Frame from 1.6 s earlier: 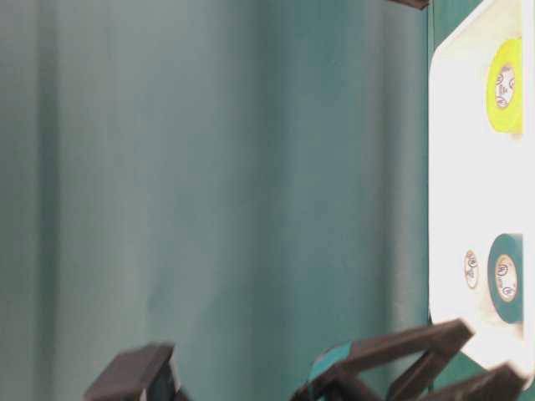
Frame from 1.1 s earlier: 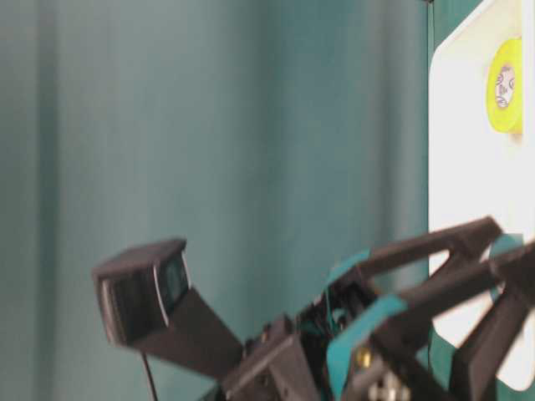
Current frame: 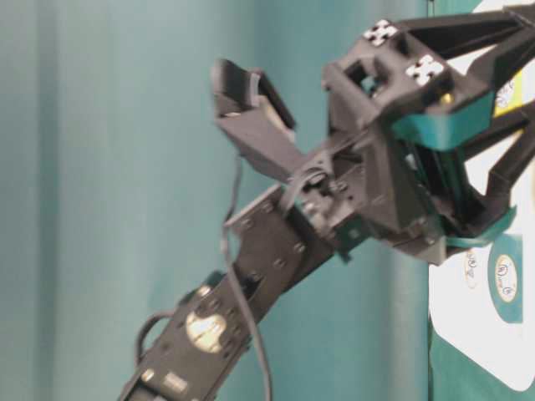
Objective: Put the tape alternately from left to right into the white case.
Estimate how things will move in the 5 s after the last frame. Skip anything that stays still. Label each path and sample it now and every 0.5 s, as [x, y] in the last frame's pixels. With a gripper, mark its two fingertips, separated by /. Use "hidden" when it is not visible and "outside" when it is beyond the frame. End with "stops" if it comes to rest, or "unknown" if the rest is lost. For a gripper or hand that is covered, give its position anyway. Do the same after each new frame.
blue tape roll: hidden hidden hidden hidden hidden hidden hidden [520, 80] [483, 133] [446, 161] [429, 177]
left gripper: [533, 7]/[533, 104] outside outside outside outside [533, 42]/[533, 71] [533, 57]/[532, 90] [513, 97]/[505, 130] [466, 152]/[456, 181] [433, 177]/[425, 203] [414, 190]/[408, 215]

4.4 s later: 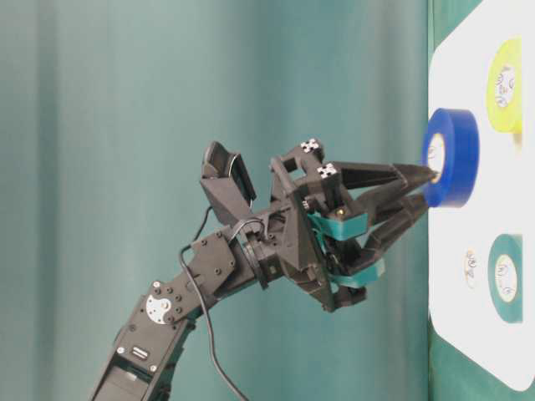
blue tape roll: [451, 158] [423, 175] [460, 184] [497, 193] stops
left gripper: [437, 175]/[429, 200] [413, 190]/[407, 214] [416, 185]/[415, 219] [420, 180]/[422, 224] [419, 178]/[420, 222] [416, 158]/[419, 203] [433, 139]/[431, 187] [474, 160]/[461, 192] [518, 213]/[493, 227] [533, 232]/[506, 239] [533, 230]/[507, 236]

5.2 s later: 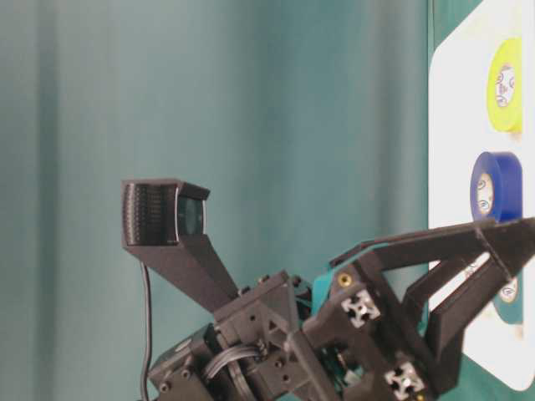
red tape roll: hidden hidden hidden hidden hidden hidden hidden hidden [492, 17] [476, 39] [458, 67]
left gripper: [533, 230]/[507, 236] [533, 220]/[498, 221] [533, 216]/[497, 217] [533, 216]/[497, 218] [533, 216]/[498, 219] [533, 216]/[498, 219] [533, 217]/[500, 220] [533, 219]/[504, 220] [533, 220]/[506, 221] [533, 217]/[506, 218] [533, 214]/[506, 214]
right gripper: outside outside outside outside outside outside outside outside [460, 23]/[476, 8] [448, 45]/[463, 34] [433, 70]/[446, 66]

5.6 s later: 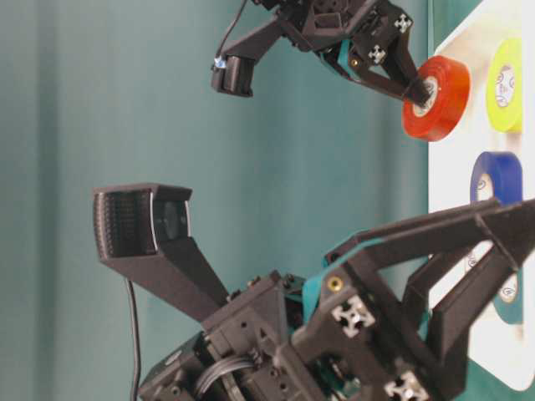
red tape roll: [436, 99] [451, 97] [466, 95] [479, 100] stops
left gripper: [533, 211]/[506, 210] [533, 209]/[505, 208] [533, 207]/[504, 207] [533, 204]/[502, 205] [533, 203]/[502, 204] [533, 203]/[502, 204] [533, 203]/[502, 204] [533, 206]/[508, 205] [533, 216]/[533, 209] outside outside
right gripper: [416, 100]/[426, 102] [418, 98]/[429, 100] [420, 95]/[432, 98] [420, 95]/[434, 97] [413, 88]/[433, 87] [399, 78]/[431, 68] [420, 68]/[461, 40] [456, 43]/[504, 0] [464, 37]/[512, 0] stops

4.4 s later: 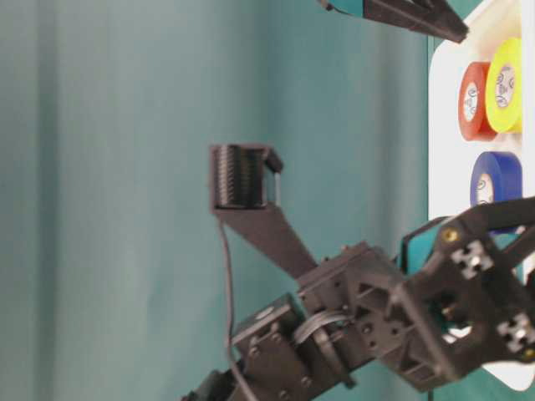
black tape roll: hidden hidden hidden hidden hidden hidden hidden hidden [522, 160] [492, 175] [471, 184]
left gripper: outside outside outside outside outside outside outside [533, 180]/[533, 192] [517, 166]/[505, 183] [485, 180]/[474, 197] [465, 189]/[455, 206]

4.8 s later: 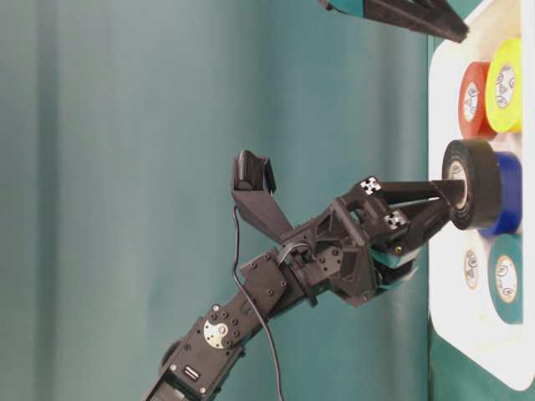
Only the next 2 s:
black tape roll: [471, 184] [475, 185] [499, 186] [502, 183] [504, 180]
left gripper: [465, 189]/[455, 206] [467, 189]/[455, 206] [472, 177]/[458, 212] [475, 167]/[460, 200] [478, 157]/[462, 189]

